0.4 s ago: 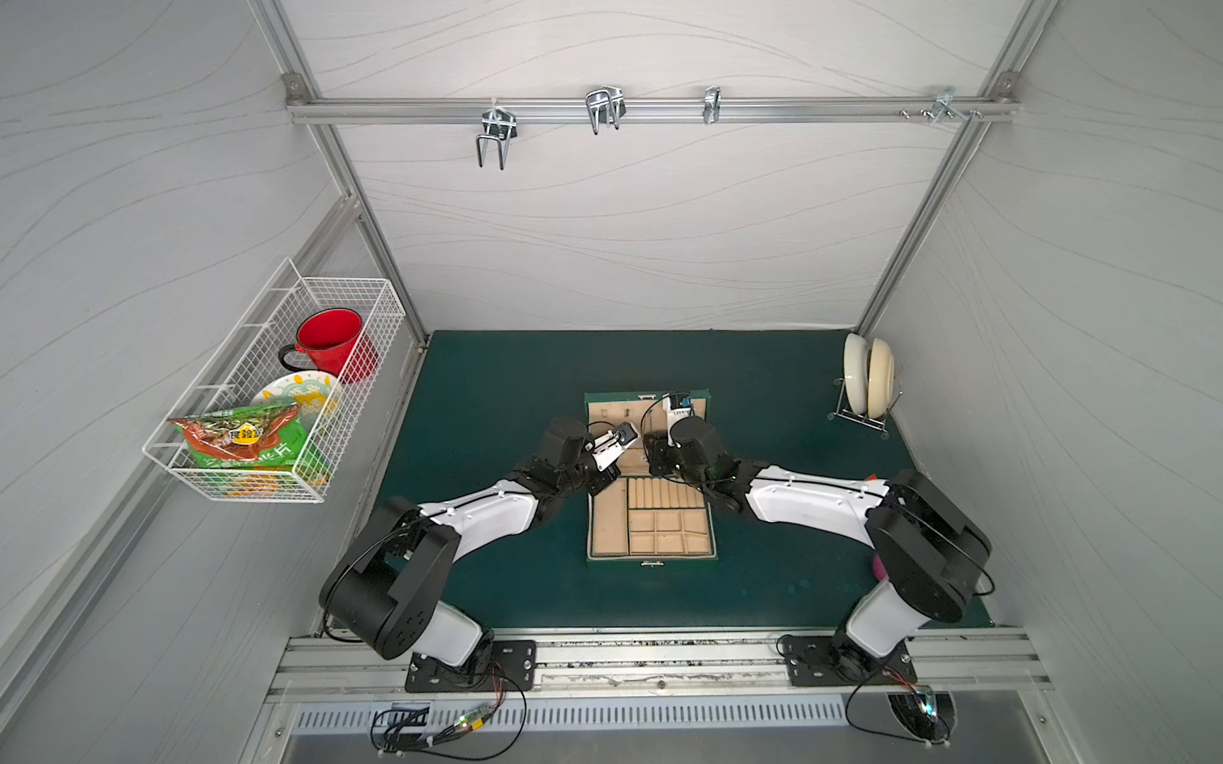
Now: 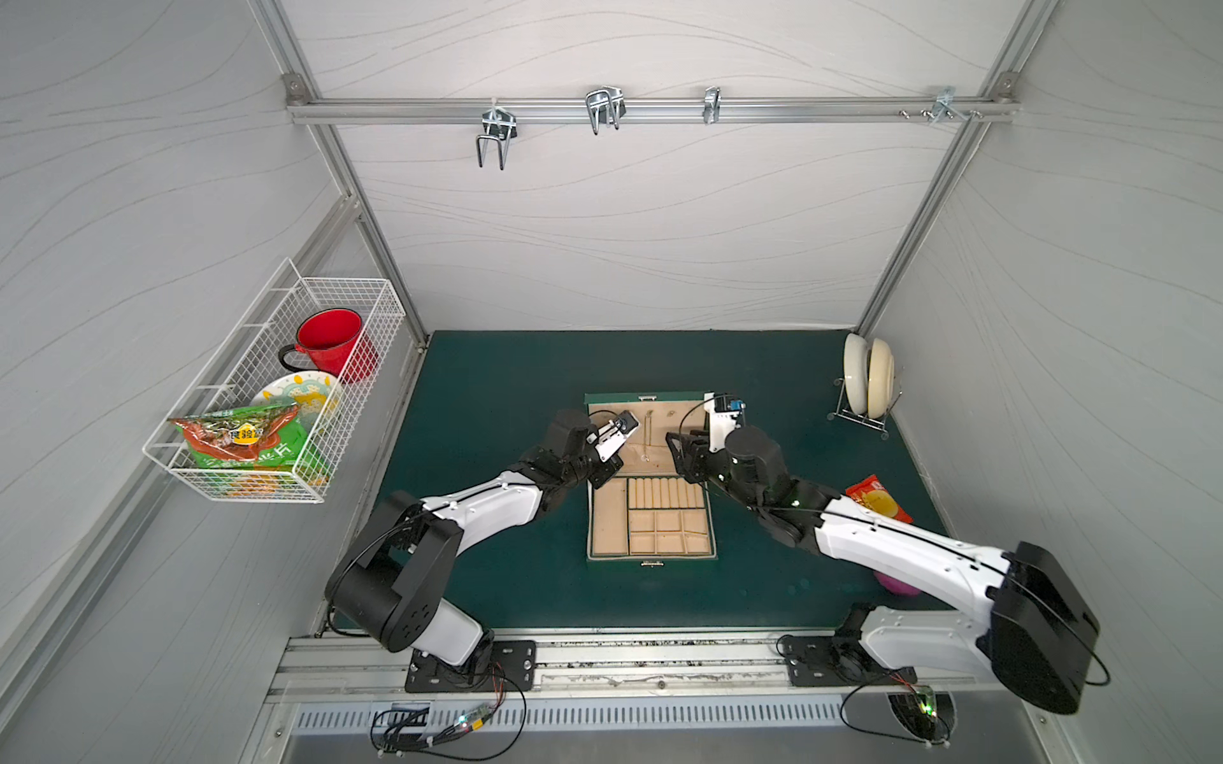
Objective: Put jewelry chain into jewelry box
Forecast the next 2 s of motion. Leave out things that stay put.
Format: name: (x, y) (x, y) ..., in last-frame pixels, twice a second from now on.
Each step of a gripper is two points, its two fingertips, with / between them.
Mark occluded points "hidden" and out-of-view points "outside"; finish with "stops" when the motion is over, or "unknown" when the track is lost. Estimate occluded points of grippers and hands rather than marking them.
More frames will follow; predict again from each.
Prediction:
left gripper: (625, 462)/(617, 453) (619, 453)/(612, 438) (545, 457)/(547, 425) (529, 476)/(527, 452) (527, 462)/(524, 441)
right gripper: (675, 458)/(667, 435) (733, 465)/(729, 437) (811, 459)/(818, 428) (798, 476)/(801, 450) (782, 451)/(782, 428)

